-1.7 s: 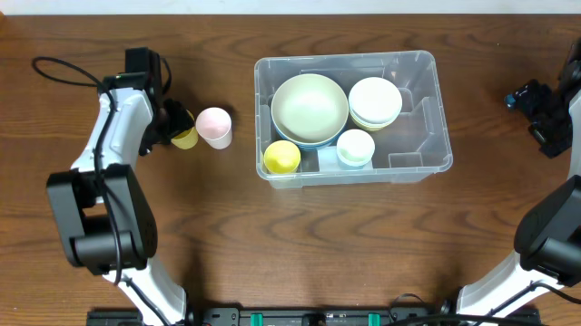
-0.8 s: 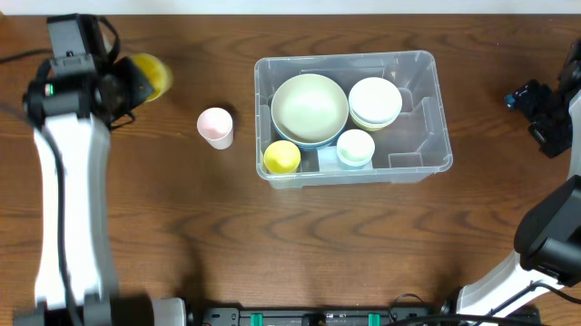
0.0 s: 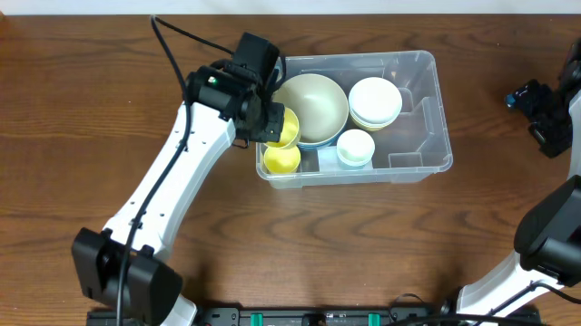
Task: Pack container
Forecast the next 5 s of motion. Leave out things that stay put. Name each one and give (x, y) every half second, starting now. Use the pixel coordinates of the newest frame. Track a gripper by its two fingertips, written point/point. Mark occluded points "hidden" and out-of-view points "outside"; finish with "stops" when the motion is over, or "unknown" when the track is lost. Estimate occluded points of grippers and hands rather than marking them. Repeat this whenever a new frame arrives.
yellow cup: (282, 129) (279, 137) (283, 154) stops
pink cup: hidden hidden hidden (215, 128) (215, 128) (215, 130) (214, 132) (213, 134) (222, 137) (245, 143) (268, 149)
robot's left gripper: (263, 130)/(264, 130) (261, 136)/(262, 137) (257, 140)/(265, 141) (221, 128)/(266, 131) (156, 129)/(200, 114) (171, 145)/(211, 132) (189, 138)/(198, 134) (195, 142)/(196, 141) (196, 131)/(197, 131) (254, 115)/(255, 115) (262, 138)/(263, 138)

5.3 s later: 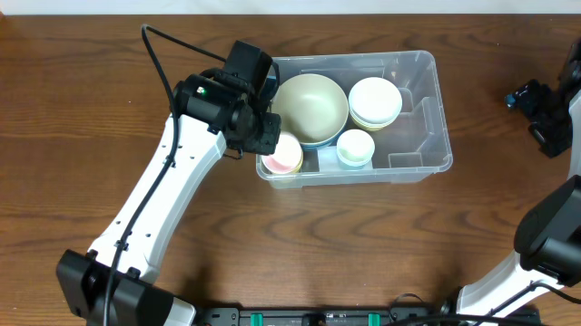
robot's left gripper: (255, 139)/(270, 142) (237, 135)/(283, 143) (153, 179)/(213, 172) (133, 238)/(186, 224) (132, 237)/(186, 225) (150, 175)/(203, 172) (169, 175)/(218, 182) (155, 183)/(203, 184) stops

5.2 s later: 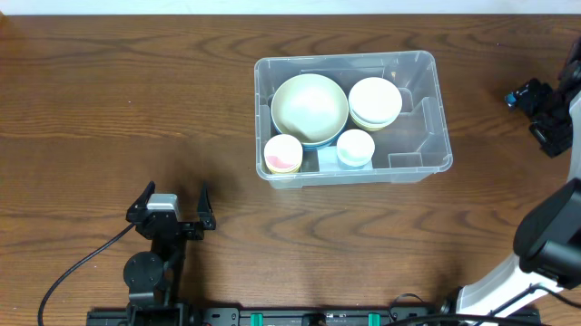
robot's right gripper: (513, 108)/(543, 144) (503, 67)/(549, 105) (505, 143)/(551, 176) (445, 164)/(499, 165) (428, 176)/(481, 172) (418, 183)/(467, 177) stops

